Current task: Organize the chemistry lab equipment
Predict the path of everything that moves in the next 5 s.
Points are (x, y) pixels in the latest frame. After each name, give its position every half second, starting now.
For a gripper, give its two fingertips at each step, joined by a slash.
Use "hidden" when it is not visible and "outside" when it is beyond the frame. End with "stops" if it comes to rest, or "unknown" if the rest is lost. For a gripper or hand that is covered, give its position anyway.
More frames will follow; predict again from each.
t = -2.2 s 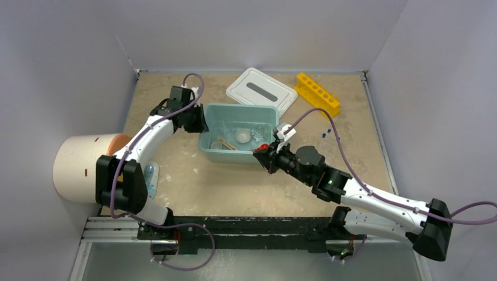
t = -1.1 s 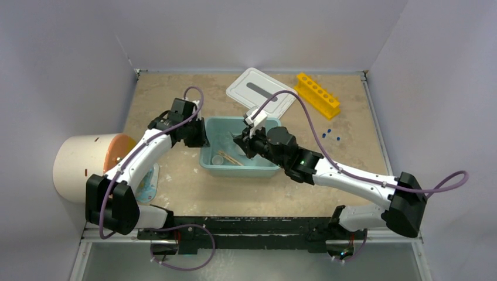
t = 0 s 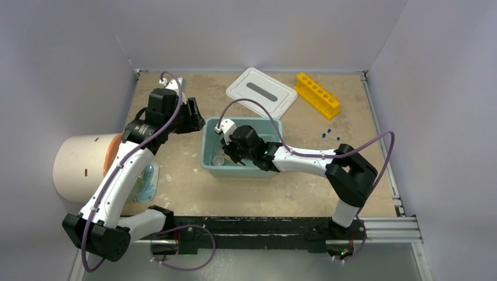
robot's left gripper: (191, 123)/(204, 122) (186, 122)/(200, 121) (181, 102)/(197, 102) (195, 79)/(211, 82) (205, 91)/(219, 94) (207, 96)/(221, 99) (209, 97)/(222, 101) stops
robot's right gripper: (225, 151)/(225, 151) (224, 153)/(227, 150) (227, 126)/(238, 117) (251, 80)/(270, 75) (269, 84)/(285, 86) (278, 94)/(290, 101) (281, 100)/(291, 106) (280, 103)/(290, 109) (280, 103)/(289, 109) (281, 104)/(288, 109) (282, 107)/(289, 111)

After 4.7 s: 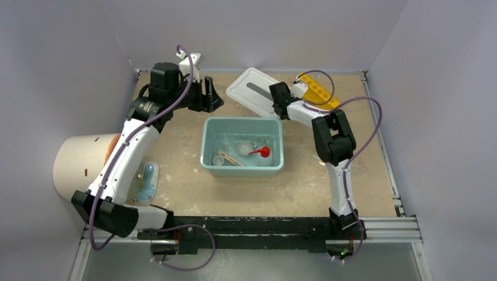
white bin lid: (262, 92) (260, 93) (258, 94) (255, 92) (252, 87) (251, 80) (244, 93) (242, 117) (241, 135) (241, 140) (241, 141)
robot's left gripper: (210, 99)/(223, 102) (210, 99)/(223, 102) (209, 99)/(222, 102) (207, 99)/(221, 102) (206, 100)/(220, 103) (204, 99)/(218, 102) (199, 88)/(214, 91) (195, 99)/(210, 101) (193, 111)/(208, 113) (193, 117)/(208, 119) (192, 120)/(207, 122)
robot's right gripper: (282, 105)/(289, 110) (282, 107)/(288, 111) (281, 108)/(286, 110) (280, 102)/(285, 105) (280, 94)/(284, 97) (281, 79)/(286, 82) (282, 95)/(287, 97) (277, 119)/(282, 120) (280, 135)/(286, 136) (277, 141)/(282, 142) (277, 141)/(284, 144)

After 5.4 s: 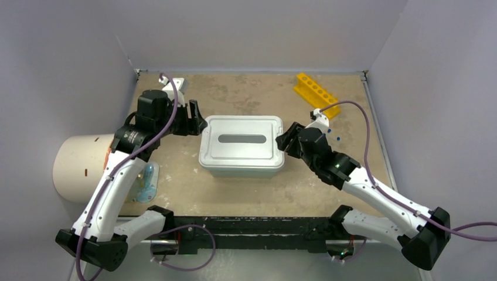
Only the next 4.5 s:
robot's left gripper: (191, 122)/(206, 123) (192, 141)/(207, 141) (196, 149)/(210, 149) (197, 147)/(211, 147) (201, 122)/(212, 122) (212, 126)/(215, 126) (214, 128)/(217, 128) (208, 107)/(223, 108) (194, 107)/(210, 113) (192, 129)/(206, 136)
robot's right gripper: (278, 138)/(288, 142) (278, 138)/(288, 142) (278, 145)/(284, 147) (280, 146)/(285, 148) (274, 120)/(276, 121) (268, 123)/(268, 123) (267, 124)/(267, 124) (262, 107)/(283, 111) (296, 100)/(319, 105) (305, 116)/(325, 119)

